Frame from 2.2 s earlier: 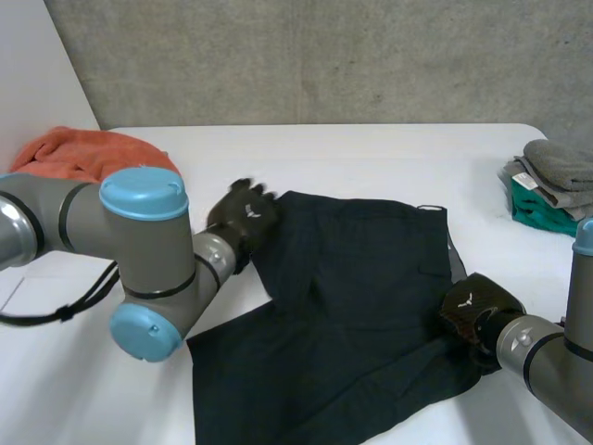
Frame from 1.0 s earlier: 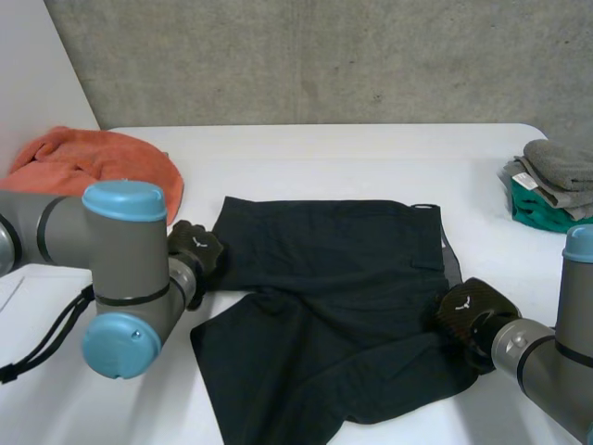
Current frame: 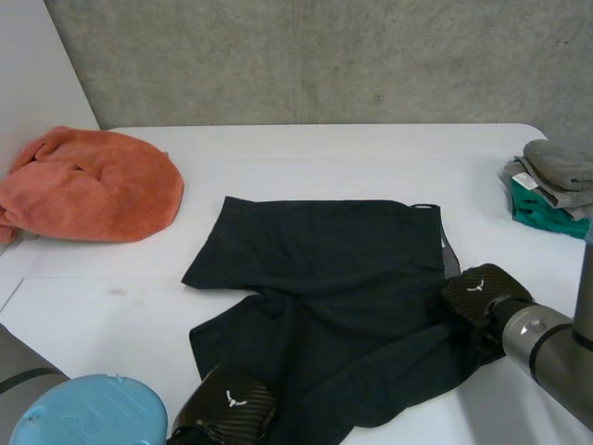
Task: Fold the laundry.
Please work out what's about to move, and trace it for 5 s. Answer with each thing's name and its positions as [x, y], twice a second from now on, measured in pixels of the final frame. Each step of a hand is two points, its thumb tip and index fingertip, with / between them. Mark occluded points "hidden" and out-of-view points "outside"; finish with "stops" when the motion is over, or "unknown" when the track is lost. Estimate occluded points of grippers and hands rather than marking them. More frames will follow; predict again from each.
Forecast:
dark navy shorts: [331, 313] [338, 292] [346, 270] [351, 251] [351, 250] [348, 263] [342, 273] [337, 275] [332, 273] [344, 234] [440, 171]
left robot hand: [259, 436]/[276, 406] [265, 350]/[287, 301] [271, 265]/[297, 196] [275, 201]/[305, 123] [270, 213]/[297, 128] [287, 200]/[315, 98] [295, 236]/[318, 145] [296, 290]/[318, 211] [329, 250]/[399, 138] [334, 247]/[406, 134] [339, 210]/[412, 84]
right robot hand: [458, 322]/[442, 299] [458, 285]/[439, 257] [458, 248]/[435, 214] [460, 233]/[438, 200] [385, 244]/[372, 219] [356, 224]/[348, 152] [382, 252]/[374, 163] [393, 303]/[380, 229] [376, 340]/[350, 245] [385, 265]/[365, 201] [403, 176]/[386, 134]

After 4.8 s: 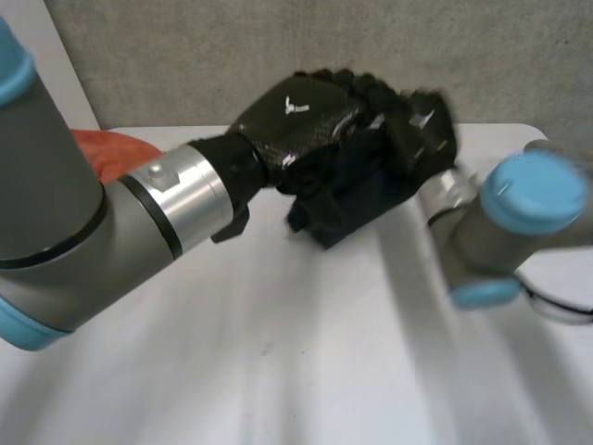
dark navy shorts: [363, 180] [555, 158] [557, 162] stops
orange towel: [91, 187] [91, 187] [91, 187] [91, 187] [93, 185] [136, 194] [316, 276] [367, 299] [366, 300] [364, 303] [361, 305]
left robot hand: [335, 228]/[412, 107] [344, 184]/[410, 51] [367, 206]/[441, 73] [312, 145]/[339, 18] [87, 165]/[100, 100] [147, 174]/[154, 146] [287, 256]/[309, 180] [227, 255]/[243, 182] [185, 270]/[197, 228] [181, 193]/[192, 164] [177, 117]/[186, 100]
right robot hand: [403, 176]/[386, 134] outside outside outside [433, 220]/[393, 138] [442, 273]/[400, 198] [475, 257]/[440, 177] [462, 301]/[414, 224] [424, 316]/[372, 253] [410, 299]/[371, 254] [397, 281]/[370, 255]

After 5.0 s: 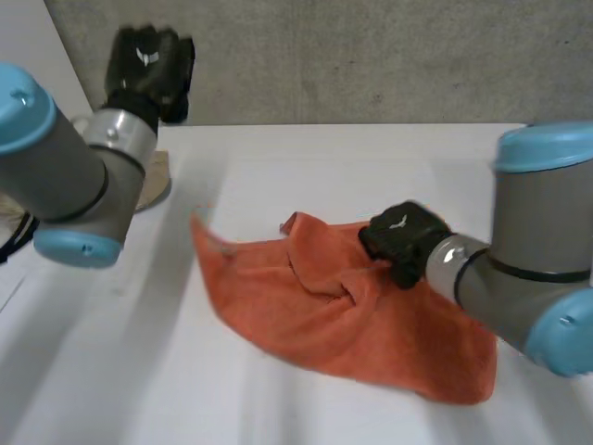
orange towel: [361, 305] [359, 307] [359, 307] [361, 307] [358, 299] [378, 165] [386, 159] [361, 144] [315, 123] [309, 177] [323, 221]
left robot hand: [177, 117]/[186, 100] [201, 269]/[220, 206] [171, 286]/[185, 249] [177, 264]/[188, 247] [179, 203]/[192, 183] [136, 59]/[125, 5] [265, 201]/[280, 125] [192, 109]/[200, 72] [153, 71]/[160, 48] [159, 186]/[164, 155] [156, 276]/[164, 250]
right robot hand: [397, 281]/[370, 255] [422, 303]/[366, 222] [416, 320]/[362, 243] [368, 251]/[310, 186] [326, 187]/[310, 165] [465, 63]/[452, 39] [426, 63]/[404, 28] [481, 59]/[466, 32] [495, 73]/[484, 48] [472, 199]/[456, 173] [466, 273]/[447, 248]

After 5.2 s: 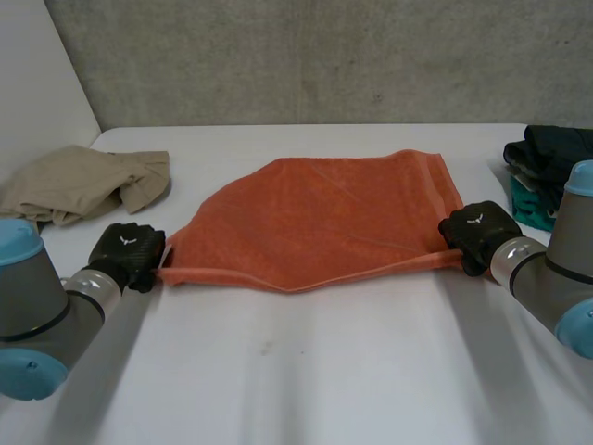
orange towel: [324, 222] [309, 153] [311, 146] [313, 139] [320, 175] [328, 220] [334, 247] [369, 255] [368, 254] [328, 254] [313, 261]
left robot hand: [149, 285]/[158, 266] [44, 91]/[44, 65] [94, 127]/[98, 105] [144, 163]/[151, 146] [161, 181]/[169, 164] [169, 194]/[177, 176] [186, 211]/[204, 153] [189, 226]/[213, 148] [185, 233]/[211, 149] [208, 235]/[234, 147] [233, 232]/[261, 142]
right robot hand: [469, 271]/[451, 247] [590, 95]/[582, 74] [547, 121]/[537, 102] [504, 147]/[493, 130] [494, 167]/[482, 149] [491, 185]/[481, 166] [488, 218]/[467, 164] outside outside [323, 271]/[300, 230] [352, 280]/[324, 229]

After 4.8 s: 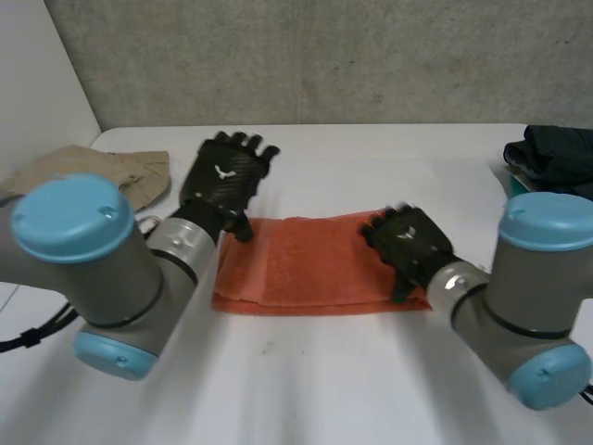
dark navy shorts: [558, 163] [558, 163] [558, 163] [558, 163] [558, 163] [558, 163] [558, 164] [557, 171] [556, 182] stops
orange towel: [326, 265] [293, 256] [292, 270] [292, 271] [290, 269] [301, 246] [390, 155] [561, 126] [557, 149] stops
left robot hand: [246, 237]/[276, 150] [215, 224]/[238, 131] [279, 248]/[298, 159] [258, 282]/[272, 200] [297, 231]/[357, 130] [300, 229]/[364, 127] [296, 180]/[359, 61] [310, 175]/[368, 48] [323, 181]/[385, 53] outside [80, 184]/[92, 133]
right robot hand: [398, 299]/[363, 231] [283, 252]/[266, 226] [333, 262]/[311, 183] [338, 305]/[311, 238] [321, 331]/[277, 256] [318, 280]/[289, 224] [365, 158]/[347, 113] outside outside outside [397, 271]/[360, 193]

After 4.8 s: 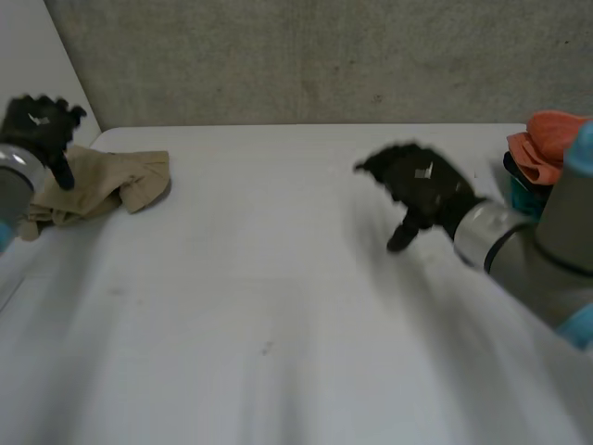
khaki shorts: [84, 186] [85, 184] [253, 240] [321, 262] [329, 276] [334, 295] [333, 312] [329, 307] [318, 210] [306, 113] [315, 153]
left robot hand: [69, 185]/[83, 112] [98, 181]/[104, 163] [263, 268]/[297, 206] [255, 296]/[287, 213] [205, 301]/[227, 248] [211, 302]/[234, 260] [223, 292]/[249, 234] [231, 271]/[257, 202] [221, 201]/[240, 152] [211, 132]/[223, 102] [210, 199]/[221, 177]
right robot hand: [392, 248]/[356, 168] [406, 307]/[366, 231] [463, 268]/[437, 189] [459, 295]/[428, 212] [448, 321]/[410, 267] [439, 304]/[407, 274] [417, 277]/[394, 254] [401, 243]/[386, 226] [411, 186]/[398, 166] [421, 129]/[409, 106] [426, 197]/[412, 176]

